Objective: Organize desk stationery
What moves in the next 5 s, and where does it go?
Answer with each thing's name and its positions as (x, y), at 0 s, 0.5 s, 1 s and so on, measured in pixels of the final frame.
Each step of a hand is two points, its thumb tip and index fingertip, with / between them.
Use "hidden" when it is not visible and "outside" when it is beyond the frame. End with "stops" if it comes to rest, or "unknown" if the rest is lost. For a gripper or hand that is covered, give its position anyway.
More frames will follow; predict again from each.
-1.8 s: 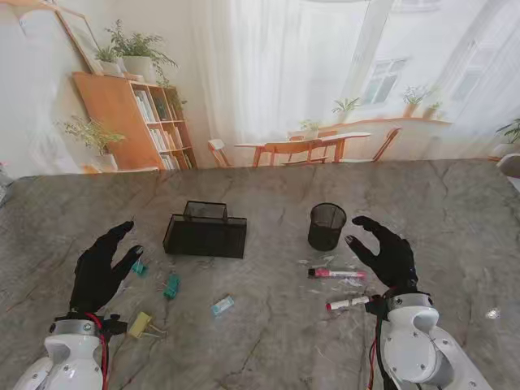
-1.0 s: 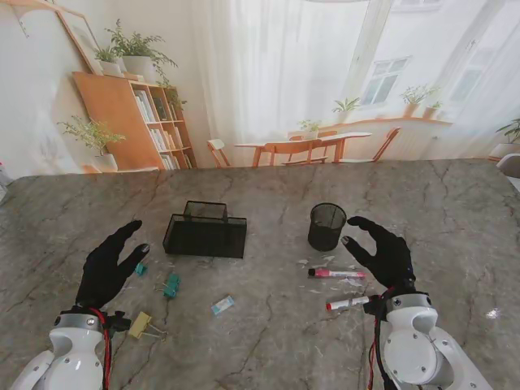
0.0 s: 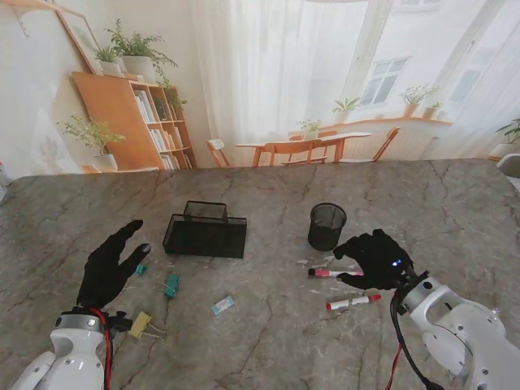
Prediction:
pink marker with black cap: (336, 274) (336, 274) (336, 274) (336, 274) (336, 274) (337, 276) (341, 284) (343, 285) (333, 264) (327, 237) (325, 203)
right robot hand: (339, 277)/(335, 253) (328, 284)/(317, 258) (327, 280)/(316, 258) (323, 283)/(312, 259) (320, 280)/(310, 259) (320, 278)/(309, 260) (324, 280)/(310, 263) (327, 281)/(315, 266) (322, 258)/(314, 244) (320, 228)/(315, 215) (322, 193)/(321, 179)

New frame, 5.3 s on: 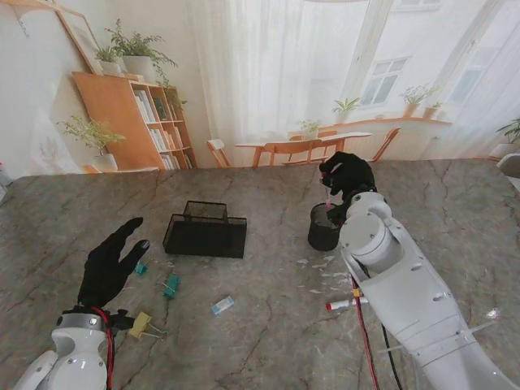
pink marker with black cap: (326, 188) (324, 194) (324, 208) (325, 223) stops
right robot hand: (323, 180)/(322, 167) (319, 183)/(318, 171) (320, 197)/(317, 185) (317, 197)/(317, 187) (314, 201)/(315, 184) (320, 232)/(316, 200) (339, 293)/(323, 256) (347, 319)/(328, 282) (346, 319)/(330, 288) (342, 311)/(329, 289) (341, 309)/(329, 292)

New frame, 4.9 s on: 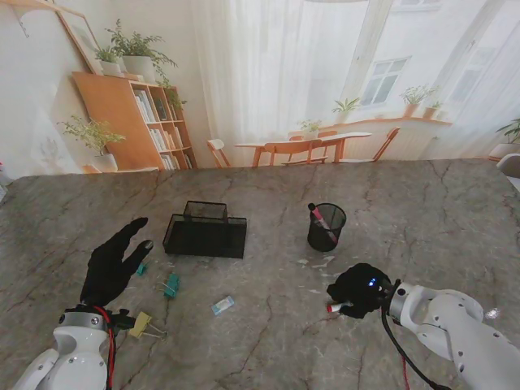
white marker with red cap: (354, 305) (354, 305) (353, 305) (348, 281) (344, 258) (342, 205) (332, 193) (327, 205) (327, 214) (323, 227) (328, 230)
left robot hand: (151, 243)/(146, 219) (151, 243)/(146, 219) (151, 243)/(146, 219) (151, 243)/(146, 219) (150, 243)/(145, 219) (149, 243)/(145, 219) (149, 243)/(144, 219) (151, 243)/(146, 219) (152, 242)/(147, 219) (151, 242)/(147, 219) (161, 249)/(159, 225)
right robot hand: (341, 310)/(329, 292) (340, 308)/(329, 291) (340, 307)/(328, 291) (338, 279)/(333, 261) (337, 251)/(337, 232) (336, 198)/(340, 181) (327, 186)/(329, 171) (320, 198)/(324, 183) (319, 208)/(322, 193) (319, 204)/(318, 195) (312, 203)/(315, 182)

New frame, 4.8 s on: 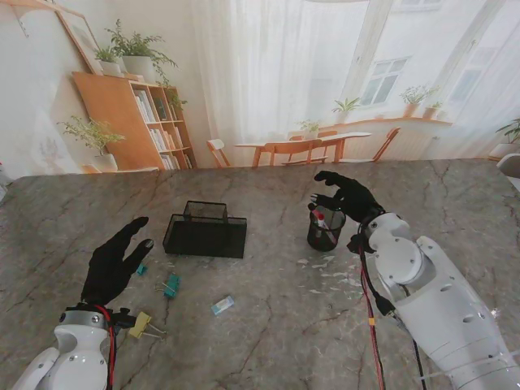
left robot hand: (151, 242)/(147, 219) (176, 259)/(176, 234) (202, 277)/(205, 249) (223, 295)/(228, 264) (229, 310)/(229, 280) (225, 311)/(228, 285) (224, 309)/(232, 287) (225, 308)/(238, 286) (227, 309)/(242, 287) stops
right robot hand: (313, 197)/(316, 178) (311, 211)/(314, 188) (309, 225)/(311, 198) (305, 234)/(308, 205) (298, 233)/(301, 203) (298, 231)/(302, 201) (300, 229)/(304, 201) (304, 227)/(308, 201) stops

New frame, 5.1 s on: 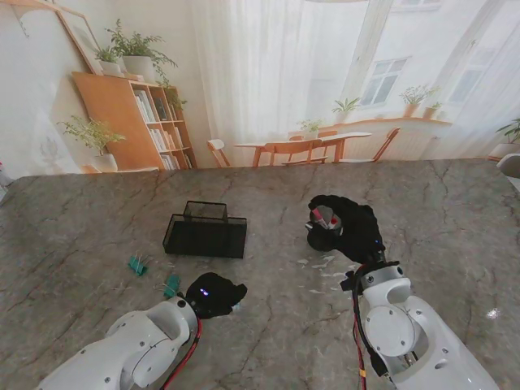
left robot hand: (230, 310)/(245, 290) (232, 310)/(240, 308) (231, 311)/(237, 305) (224, 302)/(231, 296) (218, 292)/(224, 287) (175, 260)/(182, 255) (147, 234)/(154, 230) (141, 217)/(147, 213) (153, 215)/(159, 209) (164, 214)/(170, 207) (170, 215)/(176, 208)
right robot hand: (307, 225)/(311, 202) (308, 223)/(310, 203) (309, 221)/(310, 204) (310, 220)/(310, 204) (310, 219)/(310, 205) (307, 222)/(310, 206) (298, 227)/(301, 210) (295, 231)/(298, 214) stops

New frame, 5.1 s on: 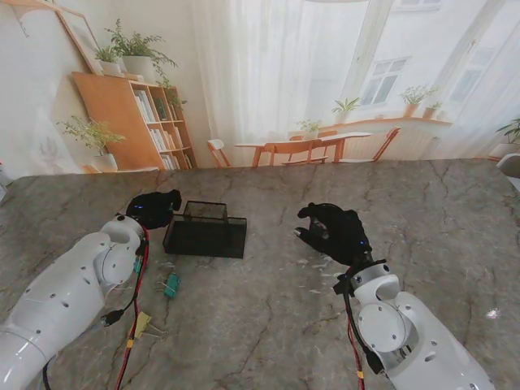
blue and white eraser: hidden (177, 210) (179, 211) (184, 232) stops
left robot hand: (171, 215)/(177, 208) (177, 216)/(182, 208) (180, 217)/(184, 206) (182, 219)/(189, 201) (179, 215)/(181, 190) (175, 216)/(173, 183) (163, 247)/(164, 210) (141, 266)/(132, 231) (145, 270)/(130, 240) (149, 275)/(136, 245) (147, 273)/(138, 249)

